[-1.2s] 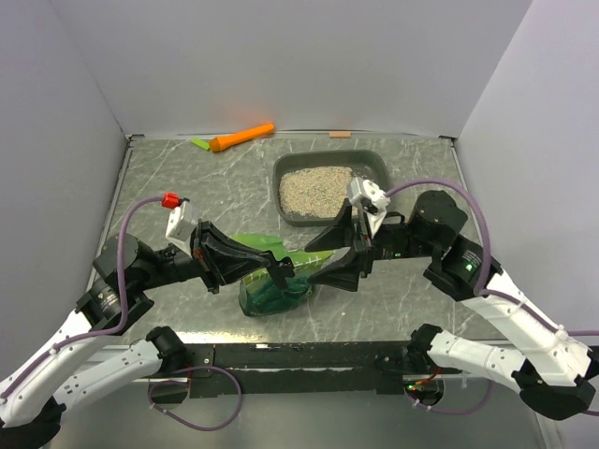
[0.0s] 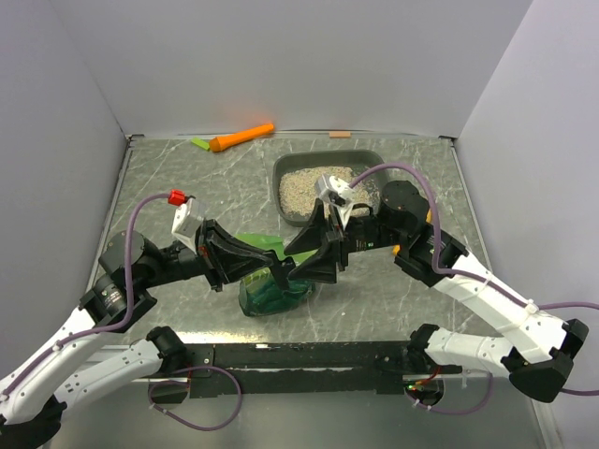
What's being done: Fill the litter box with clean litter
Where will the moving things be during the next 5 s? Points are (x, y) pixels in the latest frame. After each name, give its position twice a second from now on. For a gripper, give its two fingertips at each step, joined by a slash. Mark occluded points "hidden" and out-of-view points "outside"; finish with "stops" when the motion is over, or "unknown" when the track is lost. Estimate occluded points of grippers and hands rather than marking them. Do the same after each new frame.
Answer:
green litter bag: (278, 276) (278, 276) (278, 277) (279, 278) (278, 280) (278, 283) (278, 286) stops
black bag clip: (281, 270) (280, 265) (297, 247) (310, 243) (310, 247) (308, 248) (299, 252) (292, 254) (297, 255) (296, 261) (294, 261)
robot's left gripper: (273, 257)/(273, 257) (270, 246)/(274, 265) (265, 247)/(273, 261) (273, 261)/(279, 270) (272, 262)/(279, 273) (274, 268)/(276, 273) (275, 270)/(275, 270) stops
robot's right gripper: (287, 275)/(283, 252) (286, 261)/(286, 261) (312, 239)/(313, 238) (320, 244)/(320, 242) (319, 248)/(320, 246) (317, 248)/(318, 247) (306, 250)/(306, 249) (297, 252)/(297, 250) (305, 253)/(305, 251) (302, 261)/(302, 258) (302, 259)/(301, 257)

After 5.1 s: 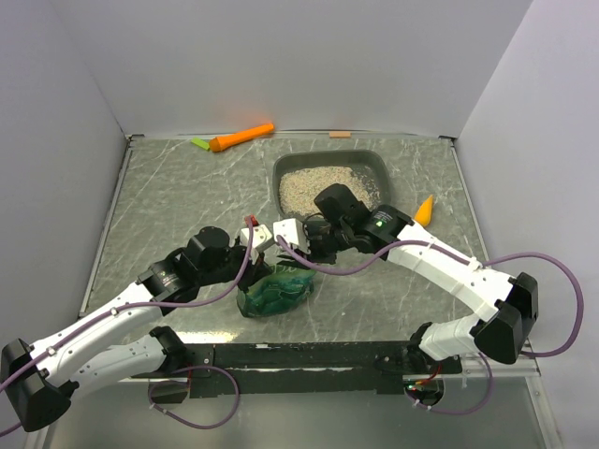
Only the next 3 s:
black bag clip: (294, 261) hidden hidden (289, 274) (286, 272) (285, 272) (291, 271)
robot's left gripper: (270, 270)/(271, 270) (270, 270)/(270, 270) (268, 271)/(268, 271) (264, 275)/(264, 275) (261, 274)/(261, 274) (262, 273)/(262, 273) (260, 257)/(265, 266)
robot's right gripper: (302, 259)/(302, 257) (312, 258)/(311, 256) (306, 263)/(306, 261) (299, 276)/(299, 271) (292, 289)/(288, 270) (289, 292)/(286, 259) (288, 237)/(306, 206)

